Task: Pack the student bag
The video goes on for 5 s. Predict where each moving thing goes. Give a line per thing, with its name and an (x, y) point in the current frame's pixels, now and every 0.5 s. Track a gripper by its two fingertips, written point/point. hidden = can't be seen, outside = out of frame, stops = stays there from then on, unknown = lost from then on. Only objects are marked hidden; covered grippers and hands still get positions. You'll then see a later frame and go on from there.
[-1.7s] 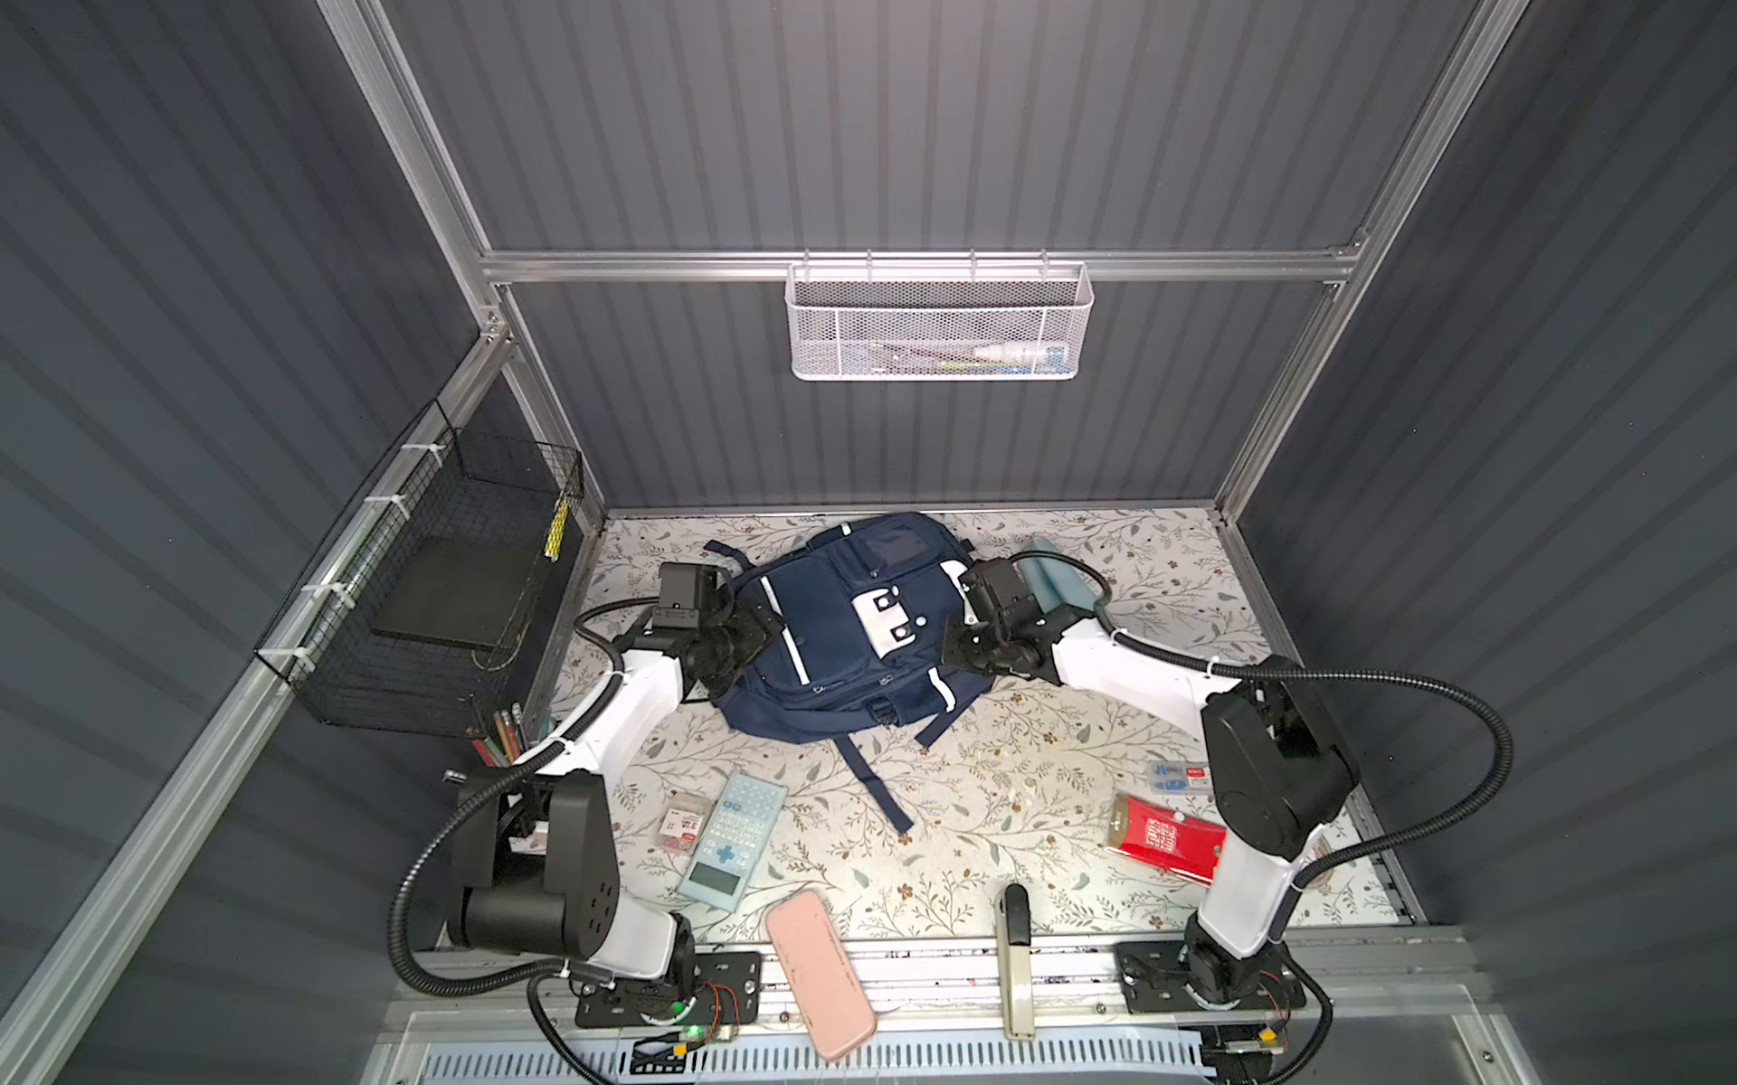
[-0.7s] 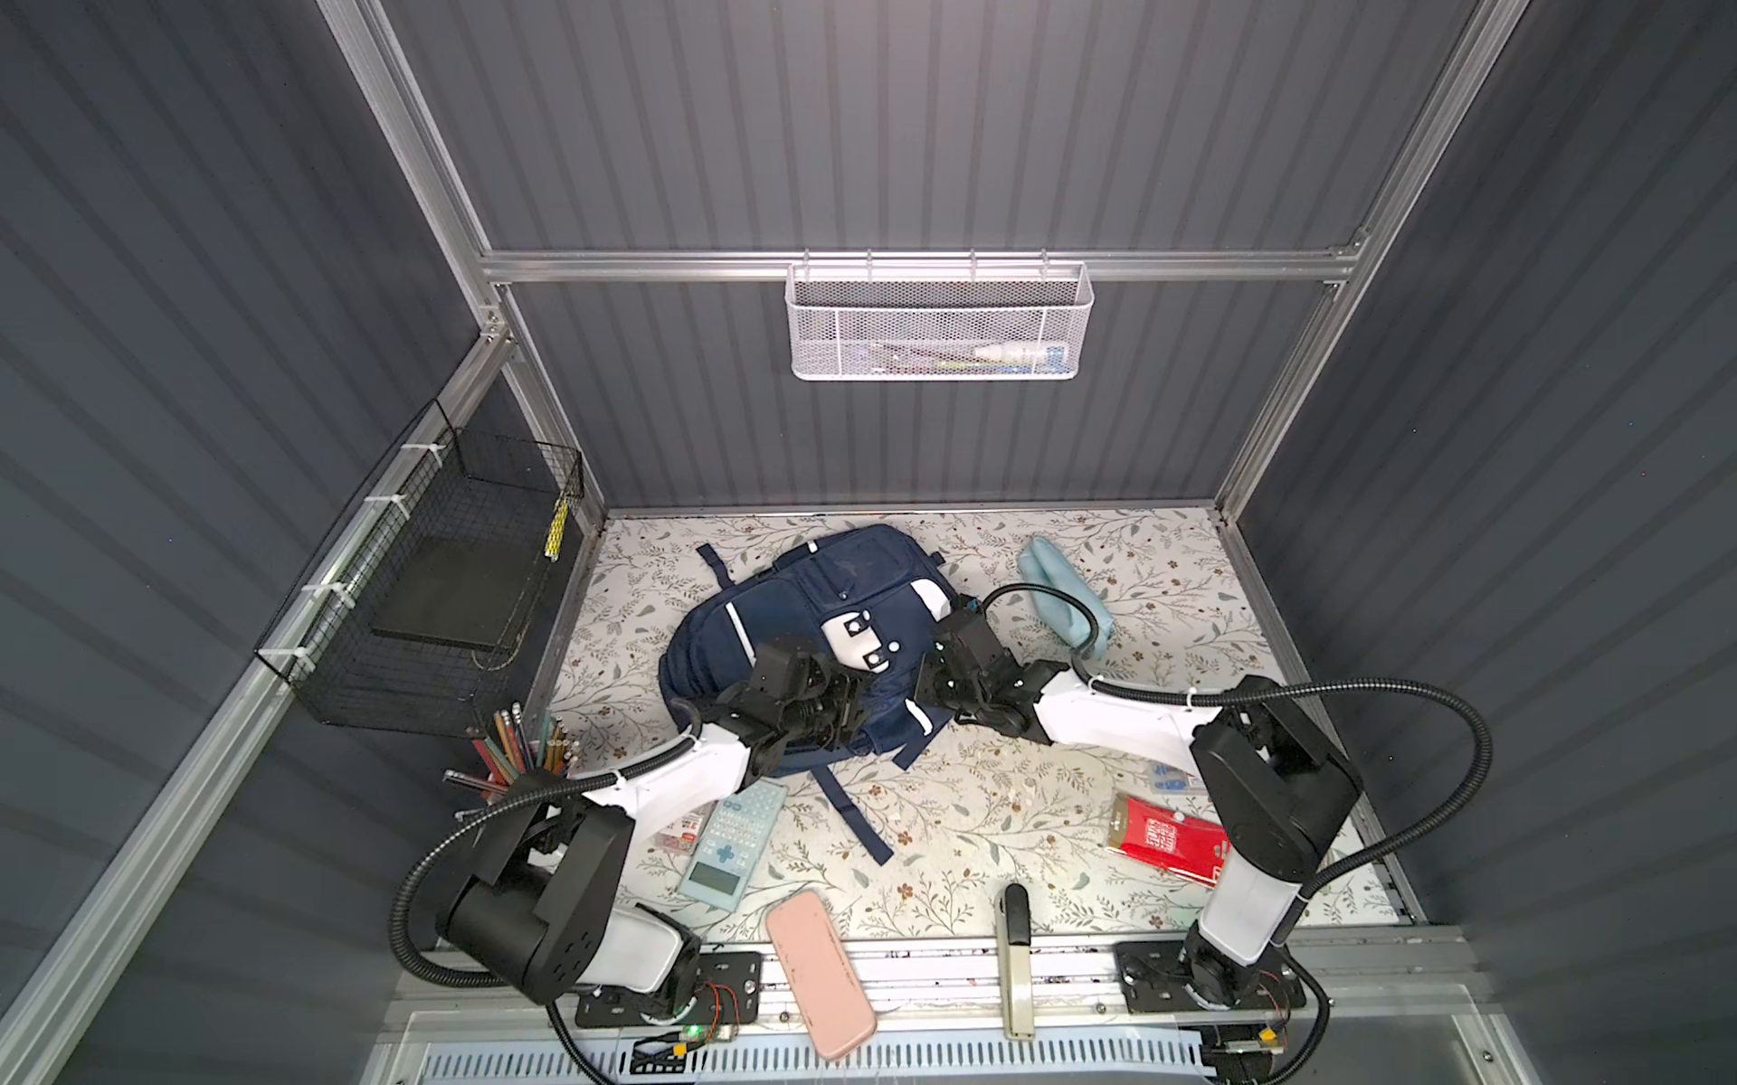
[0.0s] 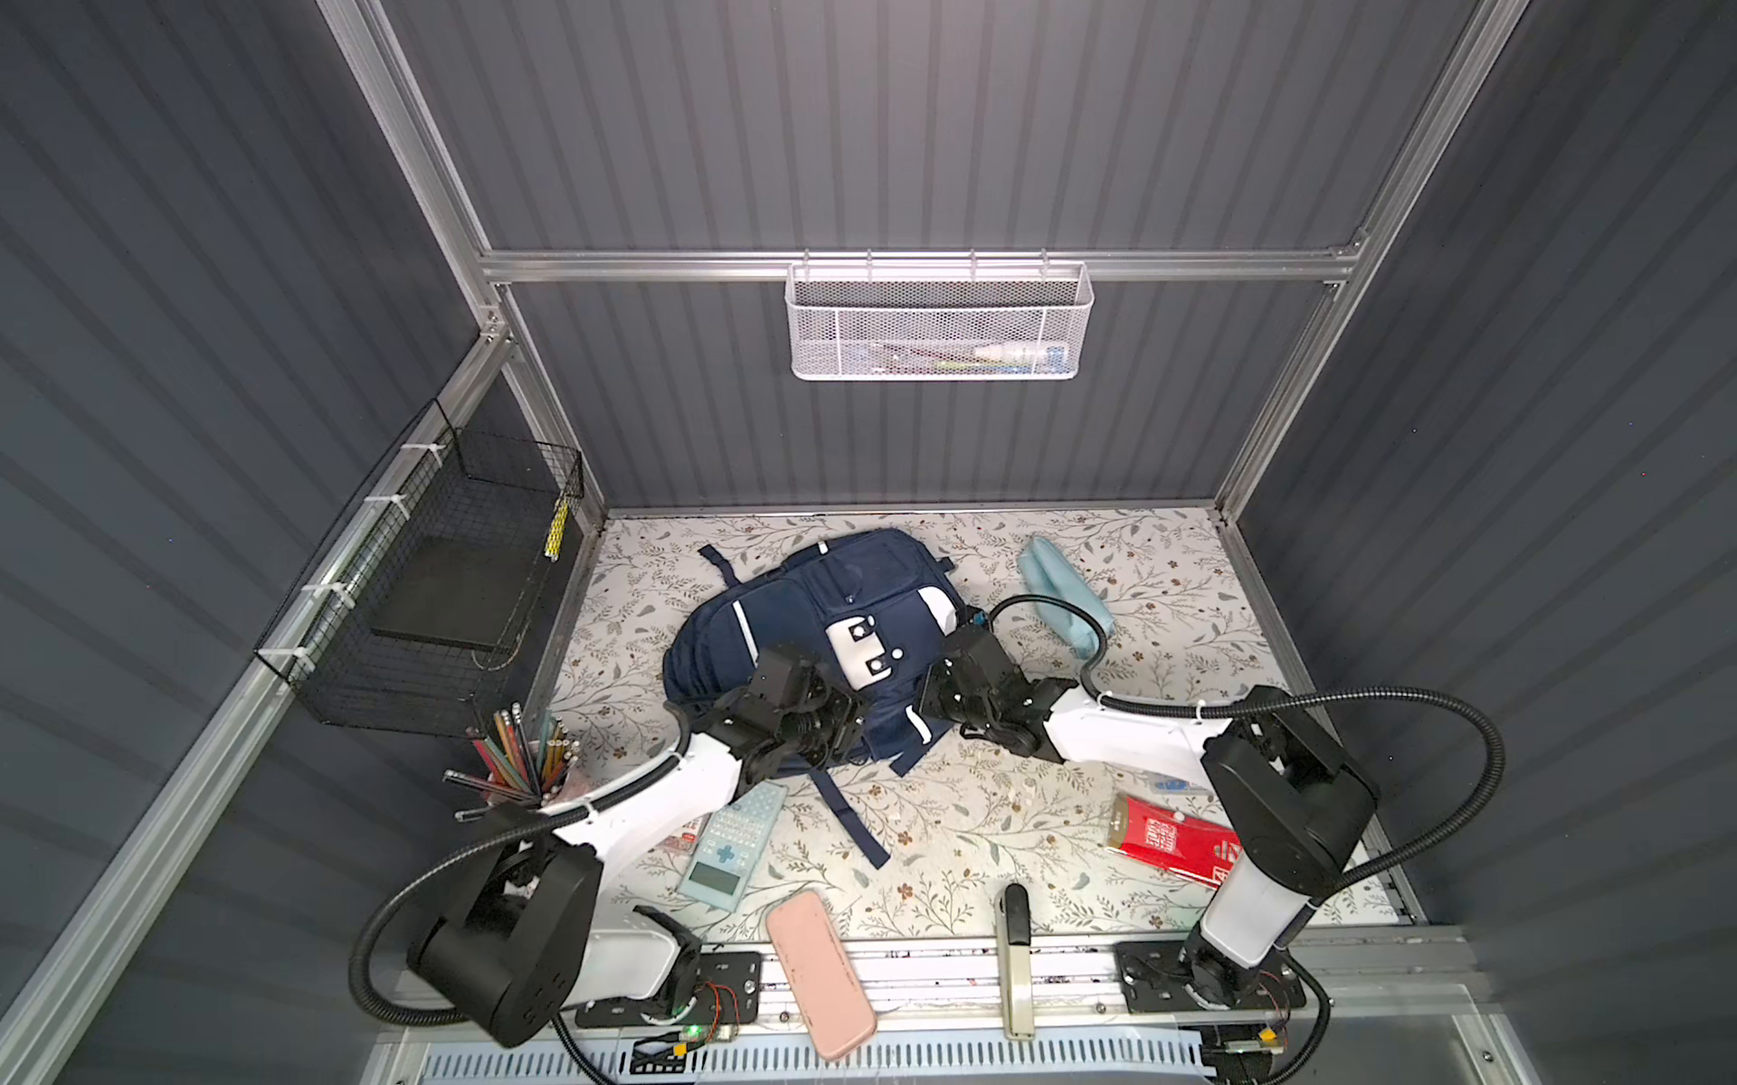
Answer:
navy blue backpack: (817, 651) (817, 651) (817, 651) (817, 651) (815, 656) (823, 653) (839, 648) (856, 643) (865, 642) (862, 647) (855, 653)
robot's left gripper: (860, 725)/(872, 699) (852, 739)/(865, 716) (867, 733)/(873, 724) (868, 730)/(871, 726) (846, 734)/(849, 730) (827, 742)/(830, 738) (824, 731)/(827, 727) (838, 718)/(840, 715) (834, 718)/(836, 715) (818, 711)/(819, 709) (797, 708)/(798, 706)
robot's right gripper: (917, 685)/(917, 685) (916, 686)/(917, 686) (915, 687)/(916, 687) (917, 685)/(918, 686) (922, 686)/(922, 687) (942, 672)/(942, 672) (956, 639)/(977, 643) (869, 697)/(908, 705) (896, 690)/(896, 690) (939, 677)/(940, 677) (932, 666)/(933, 667)

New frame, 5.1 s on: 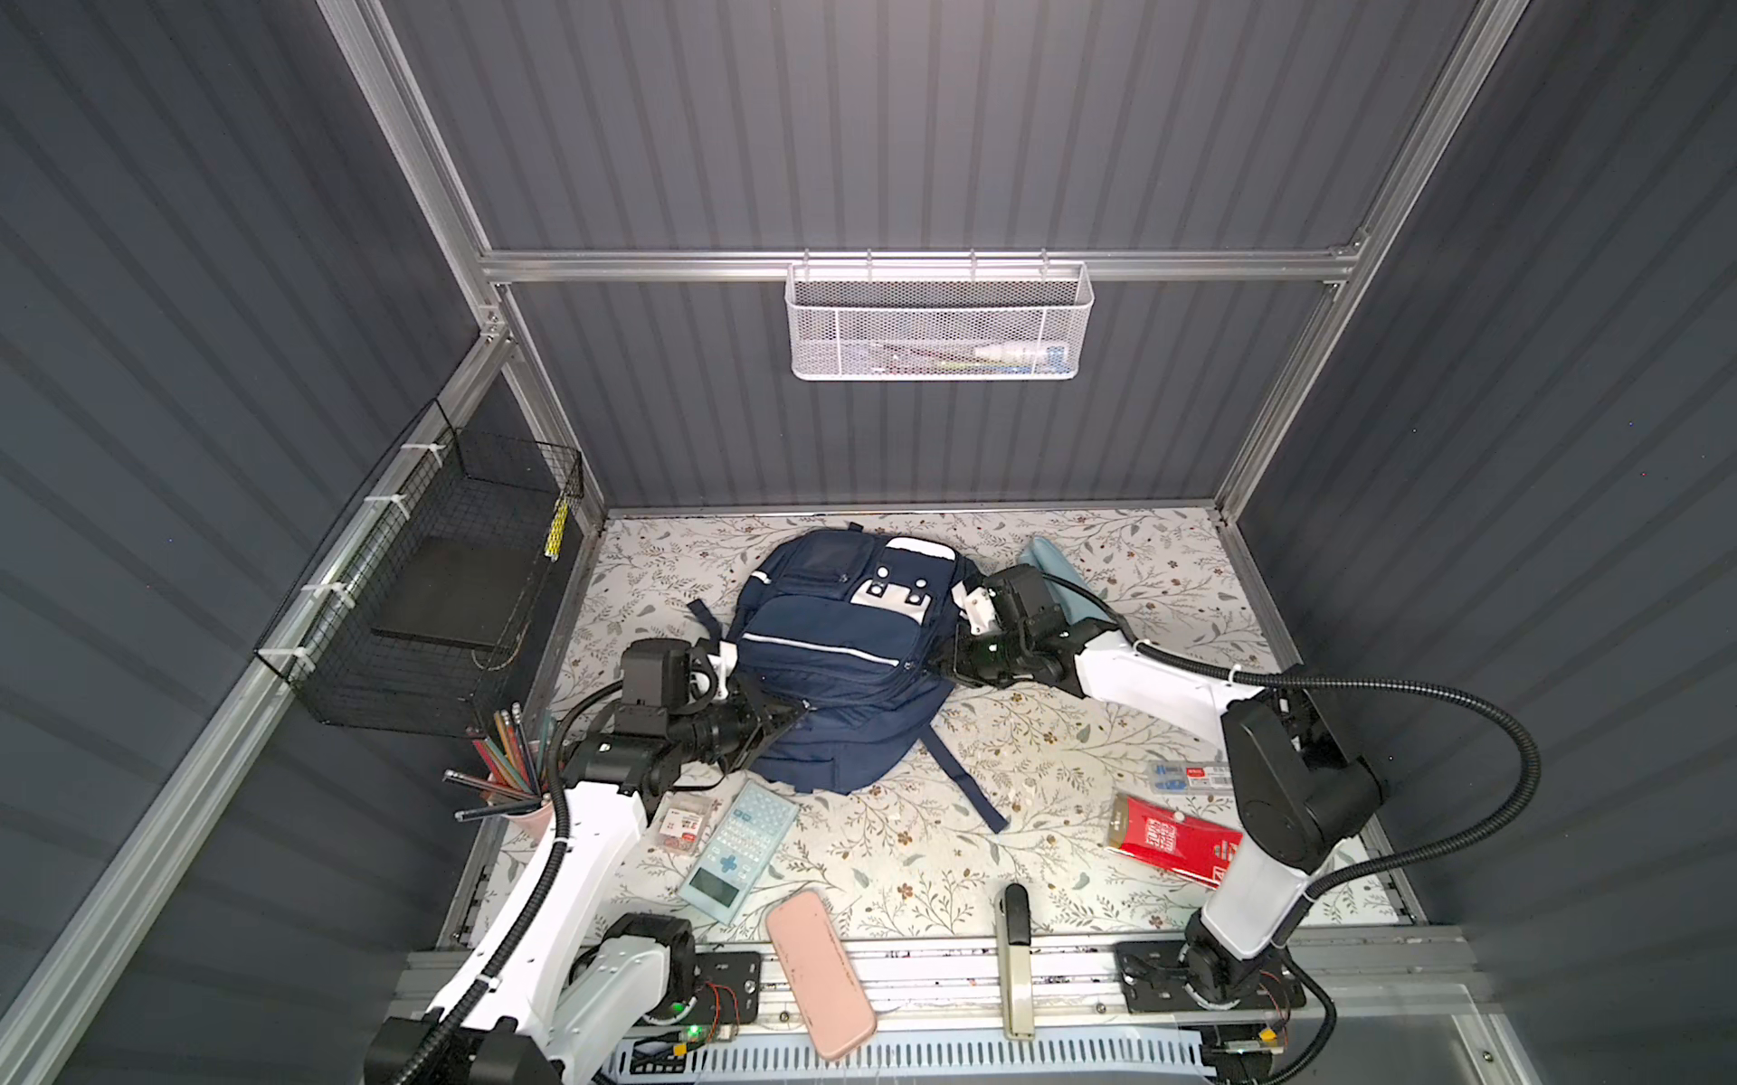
navy blue backpack: (852, 654) (858, 665) (858, 665) (860, 667) (874, 668) (902, 664) stops
robot's left gripper: (798, 709)/(800, 708) (838, 719)/(839, 718) (840, 721)/(841, 720) (838, 720)/(839, 719) (839, 725)/(840, 723) (769, 717)/(769, 717) (822, 706)/(835, 697) (862, 739)/(880, 727) (855, 740)/(872, 726) (849, 733)/(851, 731) (841, 733)/(855, 725)
robot's right gripper: (930, 662)/(932, 663) (901, 690)/(938, 668) (860, 716)/(885, 686) (855, 727)/(866, 712) (892, 723)/(893, 721) (938, 705)/(939, 703) (941, 709)/(943, 706) (941, 710)/(943, 707) (934, 720)/(937, 716) stops

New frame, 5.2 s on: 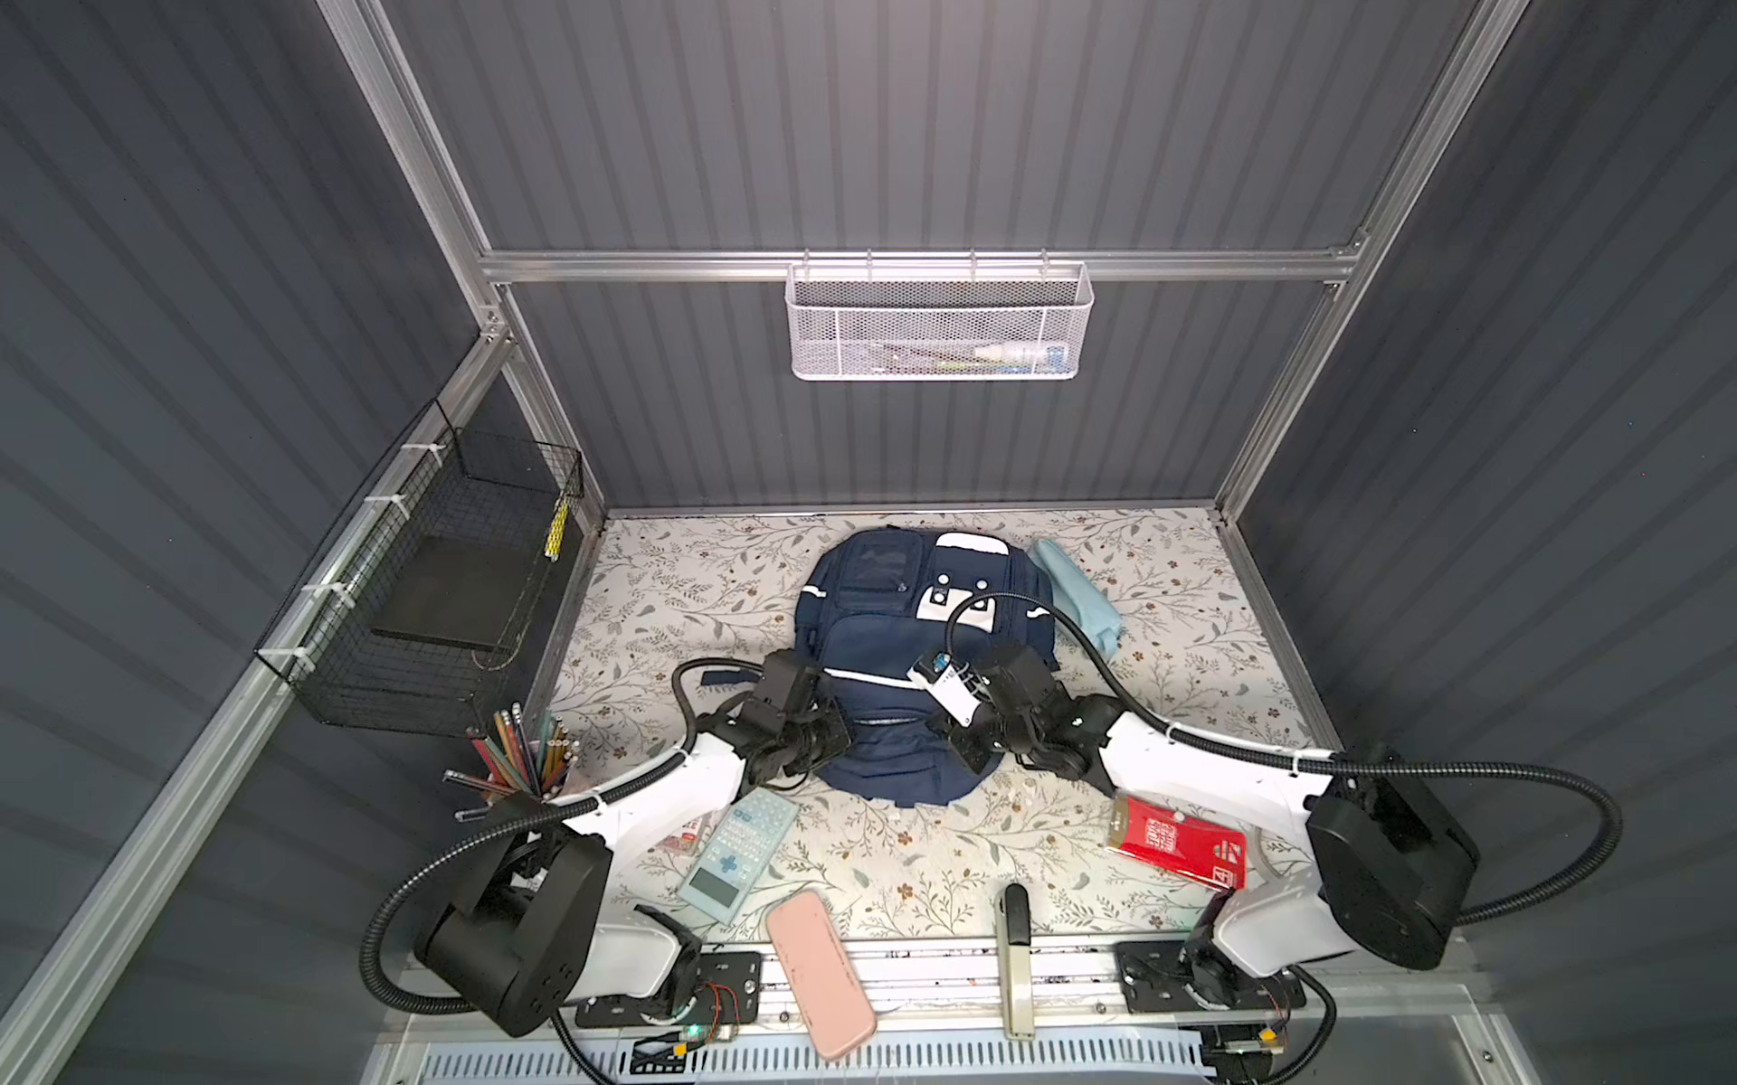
navy blue backpack: (915, 665) (915, 662) (884, 655) (868, 650) (871, 648) (871, 650) (871, 661) stops
robot's left gripper: (844, 733)/(852, 729) (823, 723)/(824, 722) (837, 740)/(839, 739) (883, 743)/(884, 742) (889, 741)/(890, 740) (865, 745)/(866, 744) (784, 716)/(785, 715) (776, 711)/(777, 710) (748, 698)/(779, 678) (822, 653)/(886, 653) (871, 680)/(927, 715)
robot's right gripper: (928, 724)/(931, 721) (926, 717)/(928, 714) (928, 712)/(935, 703) (919, 741)/(949, 702) (901, 749)/(913, 721) (921, 739)/(921, 739) (933, 752)/(933, 751) (949, 755)/(949, 755) (952, 773)/(966, 732) (1042, 667)/(1098, 653) (1078, 626)/(1137, 633)

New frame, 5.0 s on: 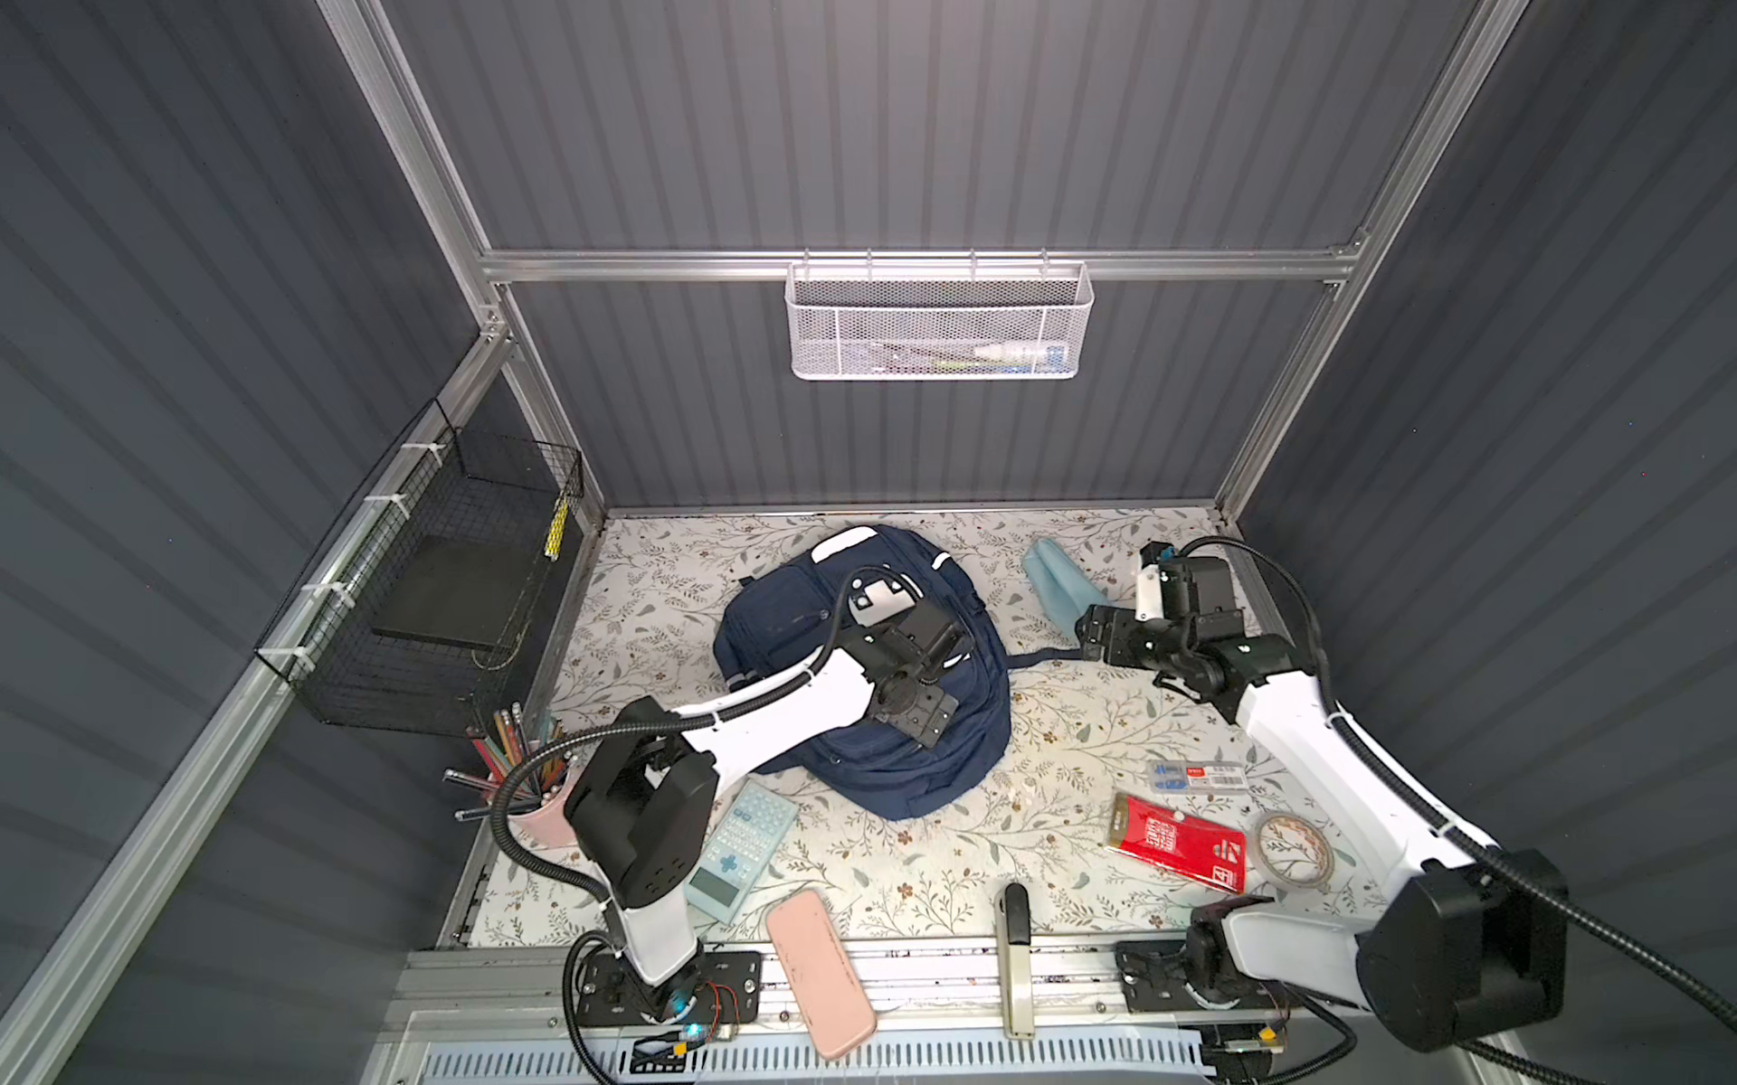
light blue pencil pouch: (1072, 597) (1071, 597) (1069, 597) (1069, 598) (1064, 598) (1015, 617) (949, 665) hidden hidden hidden hidden
robot's left gripper: (871, 680)/(927, 715) (884, 692)/(929, 724) (916, 658)/(916, 658) (905, 636)/(905, 636) (897, 625)/(897, 625) (898, 596)/(898, 596) (907, 584)/(907, 584) (920, 560)/(920, 560) (901, 572)/(901, 572) (915, 598)/(915, 598) (916, 604)/(916, 604)
robot's right gripper: (1078, 626)/(1137, 633) (1073, 626)/(1132, 635) (1085, 614)/(1136, 621) (1091, 619)/(1120, 621) (1097, 629)/(1098, 629) (1041, 715)/(1041, 715) (970, 718)/(970, 718) (884, 646)/(885, 646) (885, 645)/(920, 655) (1033, 734)/(1090, 753) (991, 774)/(1056, 773)

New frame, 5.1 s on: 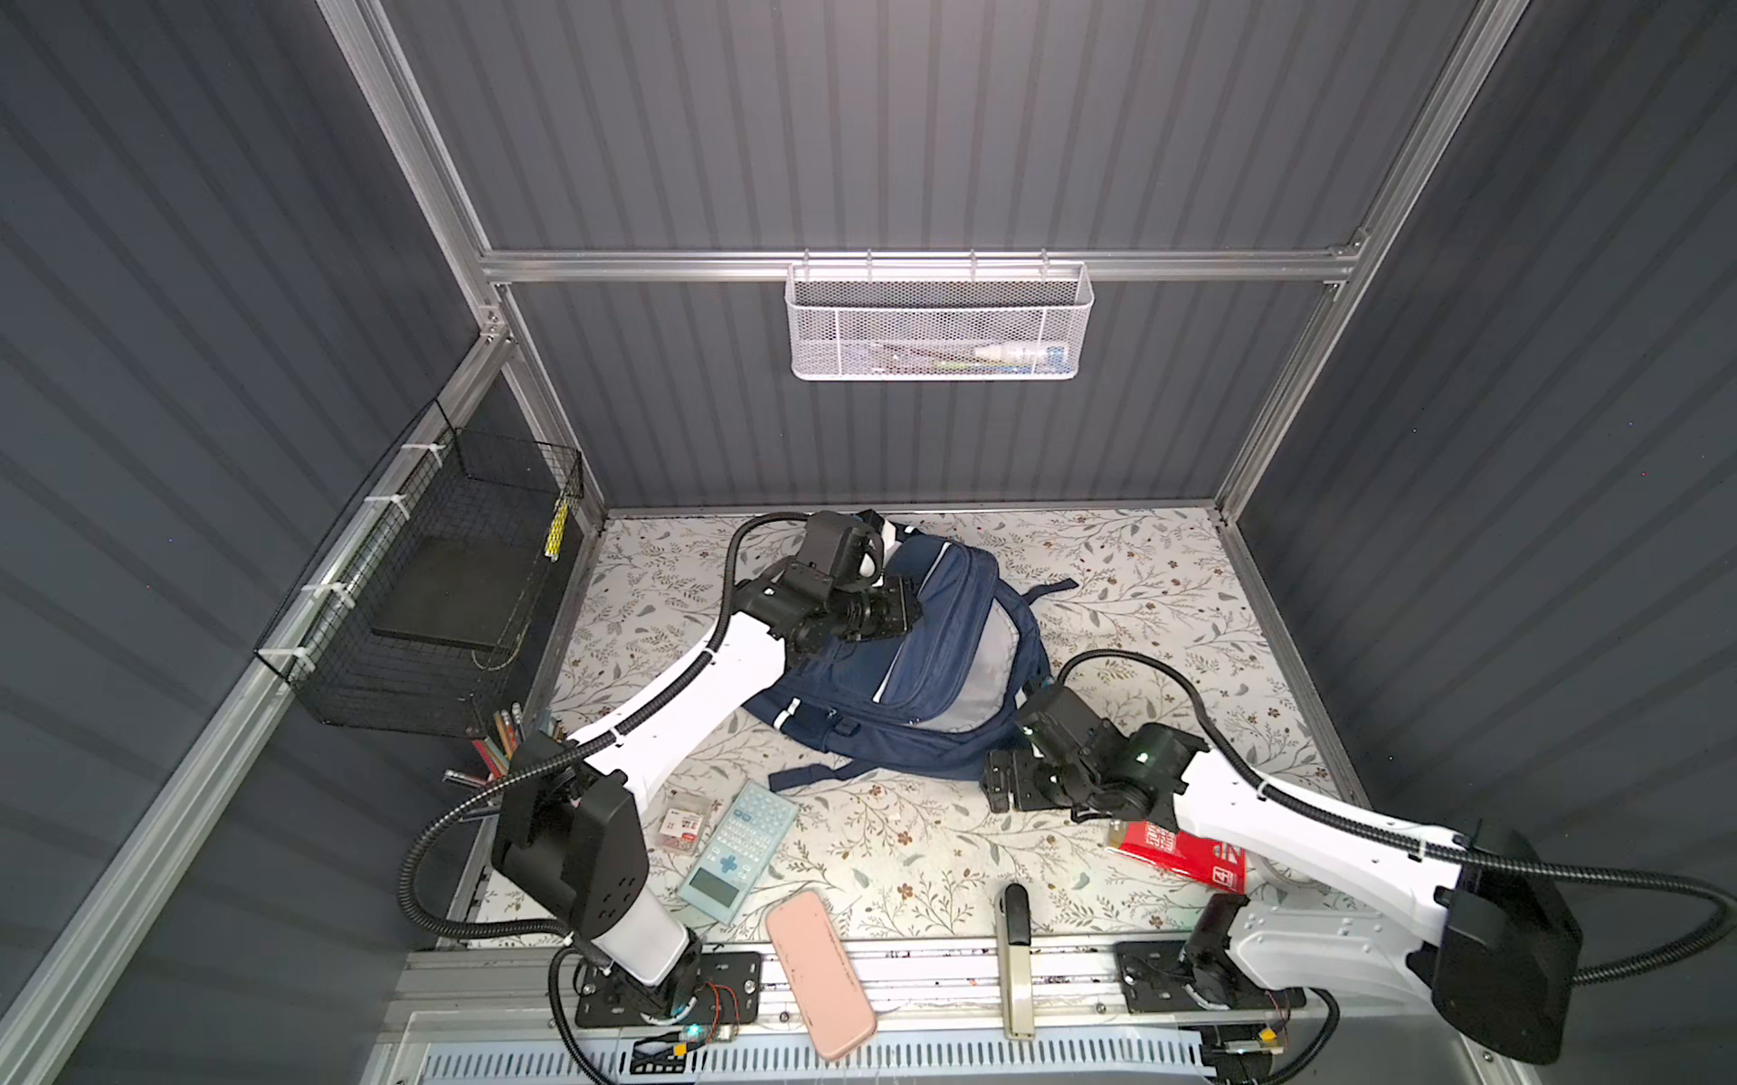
small clear stationery case: hidden hidden (1191, 773) (1175, 735) (1167, 729) (1124, 690) (1026, 646) hidden hidden hidden hidden
robot's left gripper: (916, 608)/(916, 608) (918, 611)/(918, 611) (921, 617)/(921, 617) (916, 625)/(916, 625) (915, 623)/(915, 623) (910, 608)/(911, 608) (909, 575)/(909, 575) (897, 559)/(897, 559) (901, 558)/(901, 558) (910, 587)/(910, 587) (915, 613)/(916, 613)
robot's right gripper: (983, 780)/(1047, 775) (1102, 734)/(1161, 774) (1146, 755)/(1203, 803) (1138, 721)/(1188, 751) (1135, 729)/(1174, 745) (1132, 713)/(1158, 723) (970, 636)/(992, 643) (876, 626)/(895, 635) (869, 619)/(906, 637) (939, 640)/(975, 659) (985, 666)/(1027, 683)

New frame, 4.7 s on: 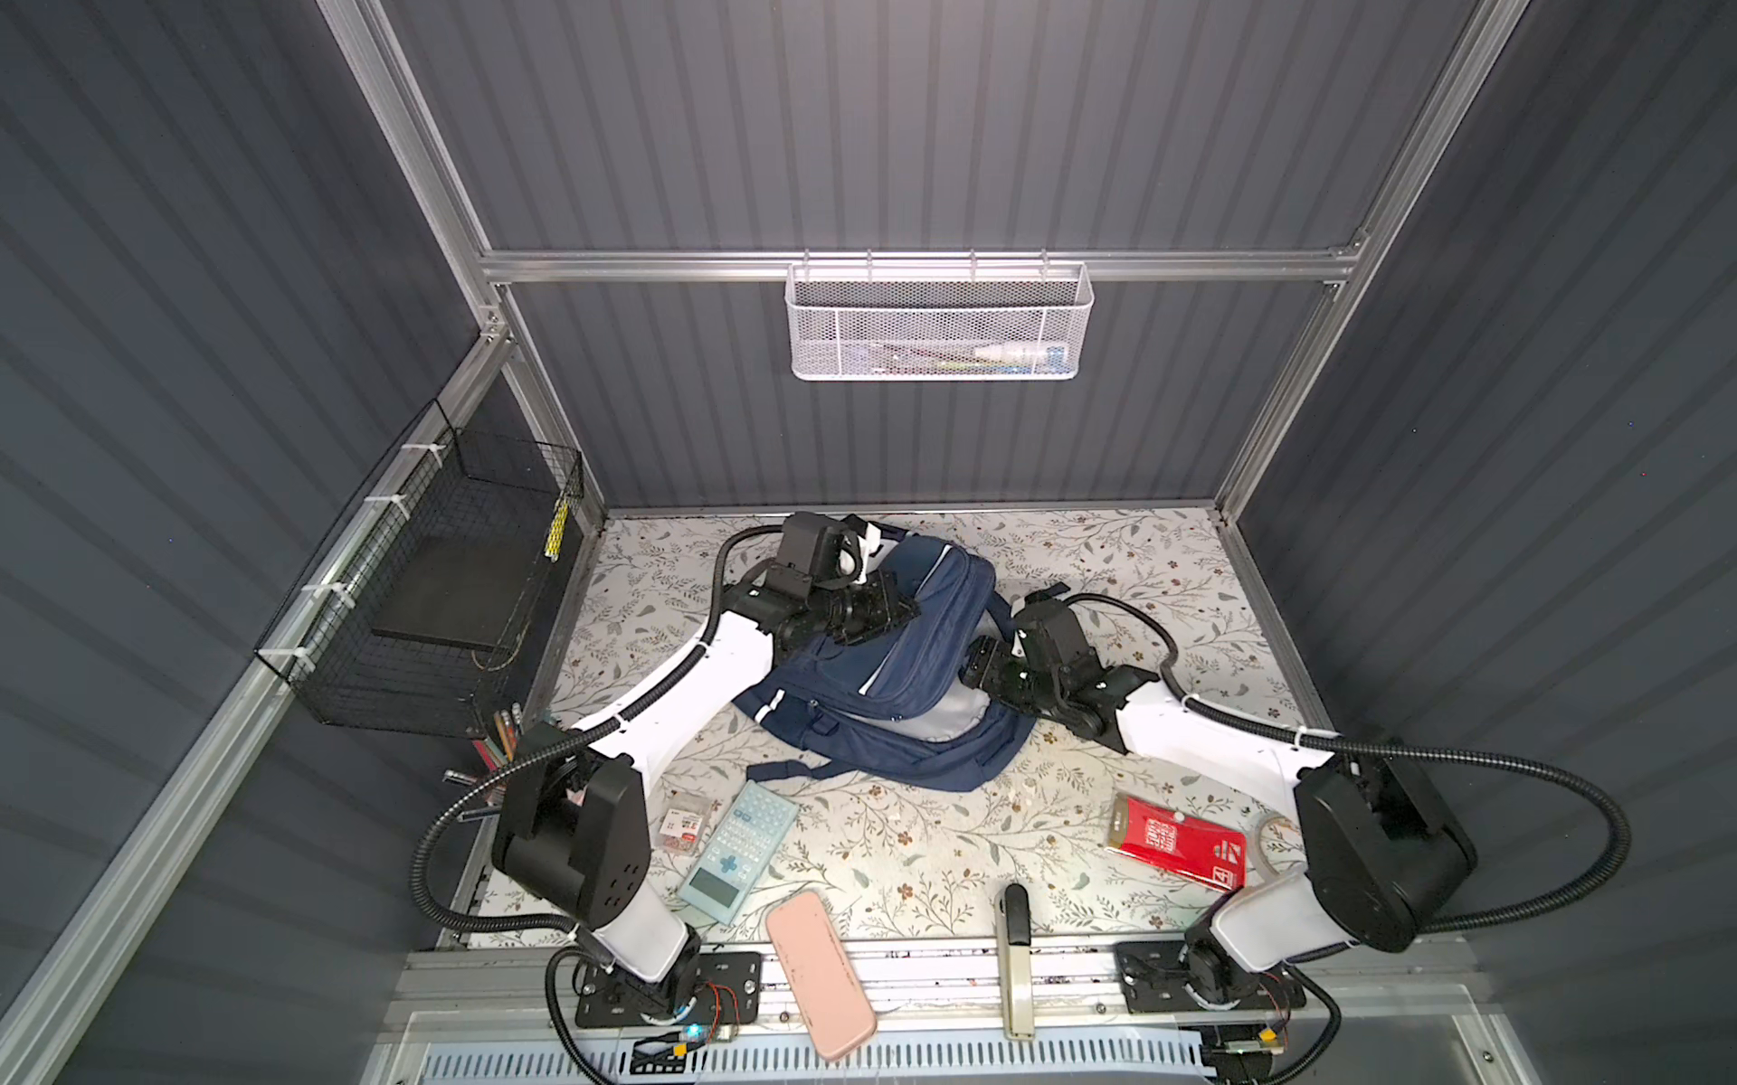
robot's left gripper: (914, 607)/(914, 607) (905, 613)/(920, 607) (814, 627)/(874, 607) (746, 778)/(797, 751) (724, 809)/(777, 786) (730, 827)/(797, 806) (740, 818)/(808, 803) (741, 823)/(800, 807) (740, 812)/(784, 789) (746, 797)/(787, 773) (745, 755)/(794, 729)
robot's right gripper: (954, 659)/(987, 676) (1001, 679)/(1047, 691) (927, 760)/(979, 747) (787, 840)/(824, 801) (803, 857)/(828, 823) (861, 805)/(891, 782) (860, 806)/(891, 782) (818, 850)/(837, 821) (797, 846)/(813, 821) (785, 814)/(805, 790) (804, 792)/(835, 762)

